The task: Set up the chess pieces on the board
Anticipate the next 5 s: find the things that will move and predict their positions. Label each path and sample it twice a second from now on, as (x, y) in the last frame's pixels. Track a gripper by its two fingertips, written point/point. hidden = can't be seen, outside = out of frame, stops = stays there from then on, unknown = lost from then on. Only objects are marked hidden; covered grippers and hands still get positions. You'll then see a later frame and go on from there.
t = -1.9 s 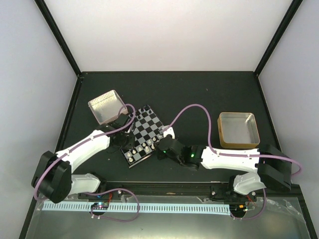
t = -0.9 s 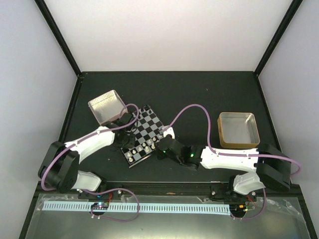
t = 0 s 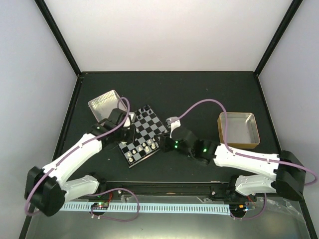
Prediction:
white chess bishop: hidden (147, 132) (149, 133) (146, 135) hidden hidden hidden hidden hidden hidden (143, 153)
left gripper: (134, 140)/(132, 138) (146, 134)/(145, 132) (148, 135)/(148, 132) (138, 137)/(138, 131) (122, 136)/(120, 129) (114, 135)/(111, 128) (113, 134)/(110, 127) (113, 134)/(110, 127) (113, 134)/(110, 127) (115, 135)/(112, 128) (123, 141)/(120, 135)
right gripper: (157, 142)/(157, 136) (152, 130)/(150, 123) (147, 135)/(147, 130) (146, 136)/(146, 133) (142, 147)/(143, 144) (139, 155)/(141, 152) (140, 155)/(141, 152) (141, 155)/(142, 152) (140, 155)/(143, 152) (140, 153)/(143, 149) (150, 146)/(152, 141)

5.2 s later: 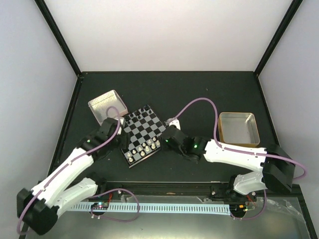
white chess knight: hidden hidden hidden hidden hidden hidden (137, 124) (136, 126) hidden (135, 131) (140, 131)
left gripper: (128, 145)/(125, 141) (128, 145)/(123, 142) (127, 145)/(123, 142) (126, 145)/(123, 142) (126, 144)/(123, 142) (128, 142)/(126, 140) (135, 130)/(133, 128) (135, 128)/(134, 125) (136, 130)/(134, 127) (136, 133)/(135, 128) (131, 135)/(128, 130)
right gripper: (159, 142)/(160, 137) (165, 143)/(165, 138) (165, 143)/(166, 138) (165, 143)/(166, 138) (165, 143)/(166, 138) (161, 141)/(161, 136) (148, 133)/(148, 126) (137, 131)/(138, 125) (134, 132)/(135, 127) (134, 132)/(135, 129) (140, 132)/(140, 130)

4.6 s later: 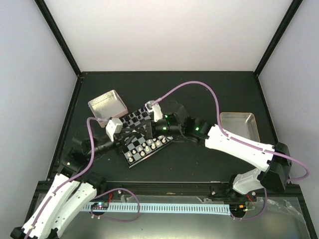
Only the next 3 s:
white chess knight: (135, 131) (141, 131) hidden hidden hidden hidden hidden
left gripper: (137, 133)/(135, 127) (130, 136)/(126, 131) (113, 133)/(110, 128) (111, 131)/(108, 127) (111, 131)/(108, 127) (112, 131)/(109, 127) (115, 133)/(112, 127)
right gripper: (135, 132)/(135, 129) (141, 132)/(142, 130) (136, 154)/(137, 151) (135, 158)/(137, 155) (135, 158)/(137, 155) (134, 158)/(138, 154) (133, 152)/(136, 148)

